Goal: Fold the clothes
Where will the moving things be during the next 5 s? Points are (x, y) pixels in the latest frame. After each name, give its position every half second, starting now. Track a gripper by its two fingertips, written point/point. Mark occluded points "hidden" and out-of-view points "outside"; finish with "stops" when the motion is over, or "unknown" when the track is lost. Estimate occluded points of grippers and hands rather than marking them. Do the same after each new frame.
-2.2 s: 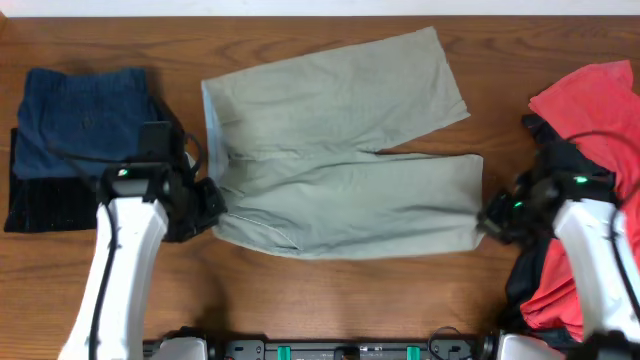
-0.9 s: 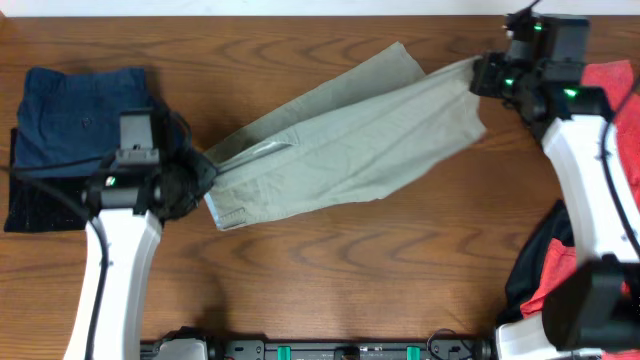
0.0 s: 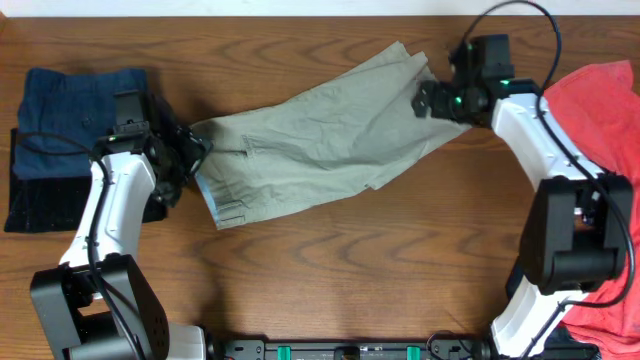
khaki shorts: (331, 143) (331, 143) (331, 143) (344, 147) (322, 159) (306, 165) (312, 166) (323, 163) (336, 159) (338, 164) (338, 165)
robot's left gripper: (182, 188)/(208, 152) (197, 196)/(227, 165) (225, 195)/(242, 181) (241, 203)/(242, 203) (231, 189)/(232, 188) (231, 166)/(232, 166) (232, 165)/(233, 165) (271, 149)/(272, 149) (334, 148)/(335, 148) (341, 130)/(370, 130) (268, 89)/(298, 84)
robot's right gripper: (419, 108)/(460, 115) (466, 147)/(511, 164) (465, 158)/(512, 175) (459, 144)/(473, 146) (369, 150)/(369, 150) (293, 205)/(293, 205) (350, 148)/(354, 147) (398, 155)/(401, 155) (399, 162)/(401, 162) (403, 170)/(409, 170) (417, 122)/(423, 122)

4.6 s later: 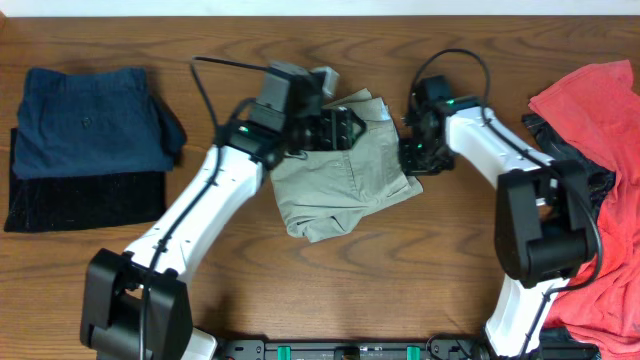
khaki shorts: (338, 165) (338, 165) (338, 166) (338, 165) (338, 165) (338, 165) (347, 167) (277, 139) (136, 84) (90, 91) (89, 96)
robot's left gripper: (333, 125)/(362, 125) (269, 91)/(299, 87) (272, 135)/(299, 131) (260, 200)/(285, 195) (255, 151)/(297, 148) (265, 150)/(302, 151) (299, 167)/(310, 167) (267, 159)/(268, 159) (107, 60)/(108, 60) outside/(12, 105) (14, 115)/(40, 94)
robot's right gripper: (410, 171)/(416, 170) (403, 126)/(409, 127) (355, 188)/(362, 187) (390, 187)/(405, 186) (405, 160)/(433, 160) (414, 165)/(448, 166) (417, 170)/(452, 170) (435, 168)/(470, 172) (441, 168)/(476, 173) stops

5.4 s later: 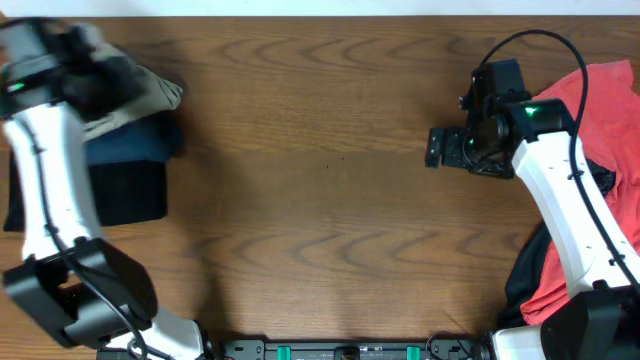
robot's left gripper: (130, 92)/(159, 78) (210, 166)/(259, 164) (194, 183)/(247, 182) (181, 212)/(237, 213) (181, 216)/(236, 217) (181, 216)/(236, 217) (181, 217)/(236, 217) (181, 217)/(236, 217) (181, 217)/(236, 217) (181, 217)/(236, 217) (164, 236)/(219, 231)
robot's right gripper: (428, 156)/(478, 165) (476, 170)/(525, 189) (490, 176)/(543, 193) (496, 217)/(554, 229) (490, 236)/(547, 249) (487, 223)/(547, 227) (473, 197)/(530, 194) (461, 202)/(515, 198) stops

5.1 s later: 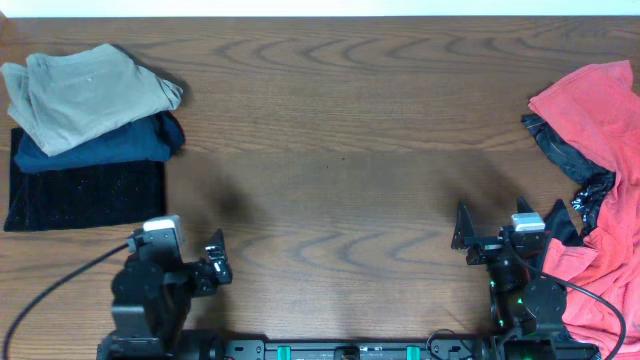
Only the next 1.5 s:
robot's left gripper: (168, 238)/(221, 232) (171, 201)/(222, 198) (176, 205)/(226, 202) (176, 205)/(226, 202)

